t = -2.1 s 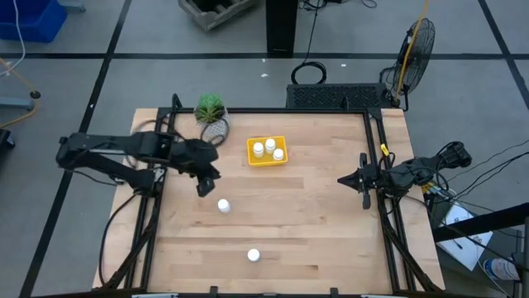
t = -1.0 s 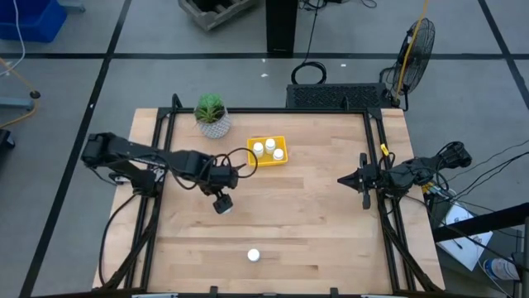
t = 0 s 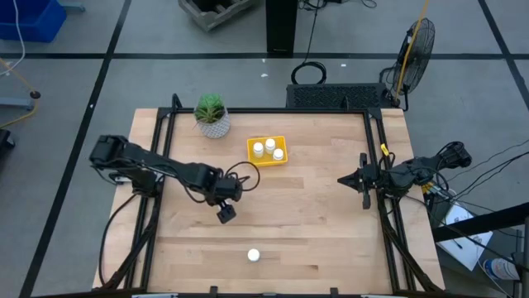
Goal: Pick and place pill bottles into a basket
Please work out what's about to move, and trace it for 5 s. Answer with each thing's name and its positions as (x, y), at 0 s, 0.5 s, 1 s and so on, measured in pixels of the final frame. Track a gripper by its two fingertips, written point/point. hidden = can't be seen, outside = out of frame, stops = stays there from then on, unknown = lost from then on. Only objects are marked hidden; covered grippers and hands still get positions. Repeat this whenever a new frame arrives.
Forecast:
white pill bottle: hidden (224, 206) (227, 205) (231, 205) (231, 205) (236, 193) (246, 173) (259, 150) (267, 150) (265, 147) (267, 151)
robot's left gripper: (221, 199)/(229, 214) (221, 202)/(228, 216) (223, 203)/(228, 211) (228, 203)/(231, 210) (228, 203)/(231, 210) (230, 193)/(234, 199) (244, 167)/(248, 173) (253, 147)/(258, 153) (262, 149)/(266, 156) (261, 143)/(264, 149) (262, 150)/(265, 156)

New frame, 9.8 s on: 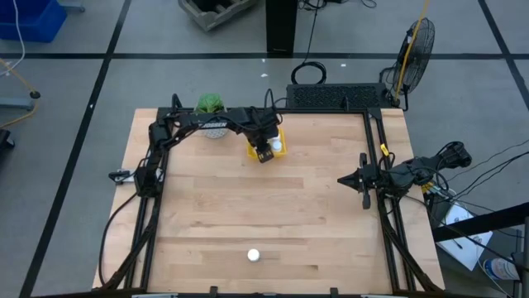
white pill bottle: (268, 145) (268, 143) (267, 143) (265, 144) (263, 146) (261, 149) (261, 151) (261, 151) (259, 151) (256, 151) (253, 151)
yellow basket: (266, 142) (264, 142) (264, 142) (264, 142) (262, 146) (260, 150) stops
white pill bottle: (276, 147) (274, 145) (274, 145) (274, 145) (272, 150) (270, 155) stops
robot's left gripper: (266, 147)/(267, 151) (266, 142)/(268, 146) (264, 144)/(266, 149) (262, 149)/(263, 153) (262, 153)/(263, 157) (260, 157)/(261, 162) (259, 154)/(259, 162) (262, 155)/(262, 161) (262, 157)/(262, 158) (254, 153)/(254, 157) (250, 155)/(250, 159)

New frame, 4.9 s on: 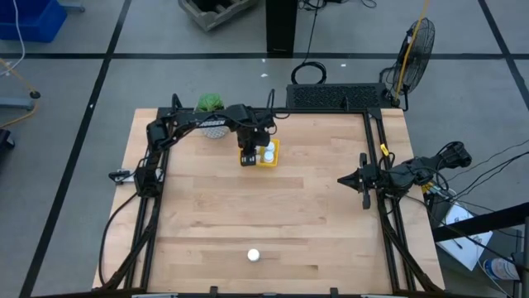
white pill bottle: (254, 151) (252, 153) (254, 153) (254, 152) (254, 151) (253, 149) (253, 148) (259, 153) (262, 157) stops
robot's left gripper: (251, 153)/(251, 157) (247, 156)/(247, 161) (249, 153)/(249, 163) (247, 155)/(248, 162) (249, 152)/(249, 159) (246, 148)/(247, 155) (250, 151)/(250, 158) (257, 153)/(257, 161) (258, 159)/(259, 167) stops
robot's right gripper: (338, 180)/(338, 180) (338, 180)/(338, 180) (338, 180)/(338, 180) (338, 180)/(338, 180) (338, 180)/(338, 180) (338, 180)/(338, 180) (338, 178)/(338, 178) (358, 144)/(358, 144) (337, 160)/(337, 160) (328, 156)/(328, 156) (295, 156)/(295, 156)

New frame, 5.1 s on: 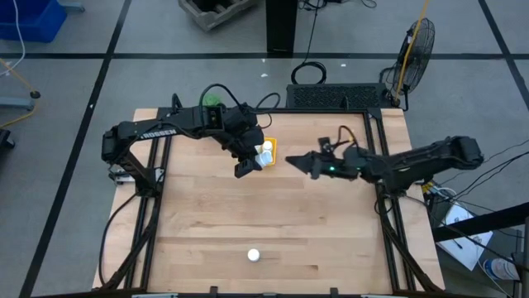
white pill bottle: (263, 159) (262, 158) (262, 158) (261, 157) (259, 156) (260, 152) (261, 147) (258, 151) stops
robot's left gripper: (261, 160)/(261, 168) (260, 158)/(260, 167) (259, 158)/(260, 166) (259, 152)/(261, 162) (249, 146)/(253, 161) (235, 142)/(241, 161) (229, 152)/(236, 165) stops
robot's right gripper: (288, 157)/(288, 157) (271, 160)/(273, 158) (261, 157)/(264, 156) (263, 155)/(264, 154) (263, 153)/(265, 152) (265, 150)/(268, 149) (269, 139)/(274, 137) (256, 151)/(260, 147) (254, 152)/(259, 148) (257, 151)/(262, 146) (257, 157)/(260, 151)

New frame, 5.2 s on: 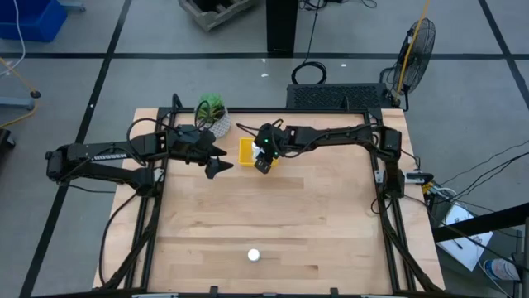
robot's left gripper: (227, 153)/(233, 165) (227, 153)/(233, 165) (227, 153)/(233, 165) (227, 153)/(233, 166) (232, 162)/(237, 175) (241, 181)/(244, 196) (249, 206)/(250, 223) (242, 212)/(243, 231) (247, 232)/(248, 253) (258, 243)/(260, 265) (255, 241)/(259, 263)
robot's right gripper: (257, 156)/(260, 151) (255, 158)/(259, 151) (255, 160)/(259, 152) (254, 163)/(258, 154) (256, 173)/(261, 166) (295, 176)/(295, 176) (315, 173)/(315, 173) (326, 174)/(326, 174) stops

